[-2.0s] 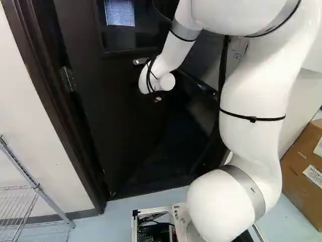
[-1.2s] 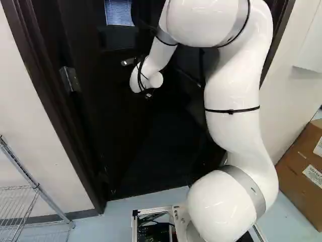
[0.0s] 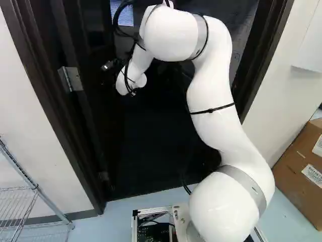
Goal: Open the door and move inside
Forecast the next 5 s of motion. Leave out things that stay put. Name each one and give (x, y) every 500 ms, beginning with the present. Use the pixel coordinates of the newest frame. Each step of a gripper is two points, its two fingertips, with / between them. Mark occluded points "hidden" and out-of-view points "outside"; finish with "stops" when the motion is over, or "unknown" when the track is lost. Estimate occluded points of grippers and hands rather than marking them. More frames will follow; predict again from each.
dark brown door with window: (92, 77) (85, 78) (78, 79) (75, 80) stops
robot's right gripper: (101, 85)/(115, 75) (98, 85)/(112, 75) (104, 86)/(118, 76) (108, 88)/(123, 78) (112, 89)/(128, 79) (118, 91)/(135, 81) (124, 92)/(142, 83) (132, 92)/(152, 85) (142, 92)/(163, 88) (144, 92)/(165, 88) (144, 92)/(165, 88)

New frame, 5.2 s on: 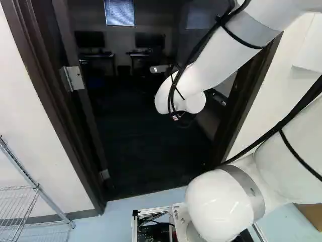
dark brown door with window: (75, 80) (75, 80) (75, 80) (76, 81) (72, 84) (66, 89) (58, 97) (48, 108) (40, 121) (36, 132) (32, 145)

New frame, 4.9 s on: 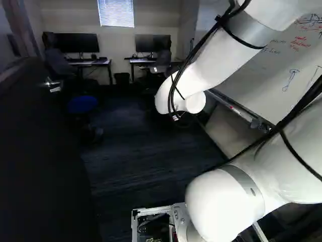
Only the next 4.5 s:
dark brown door with window: (33, 142) (29, 159) (27, 179) (24, 201) (19, 221) (14, 227) (9, 233) (8, 235) stops
robot's right gripper: (144, 92)/(165, 88) (144, 92)/(165, 88) (144, 92)/(165, 88) (144, 92)/(165, 88) (144, 92)/(165, 88) (144, 92)/(165, 88) (145, 92)/(166, 89) (151, 97)/(172, 94) (161, 105)/(182, 103) (166, 109)/(188, 108)

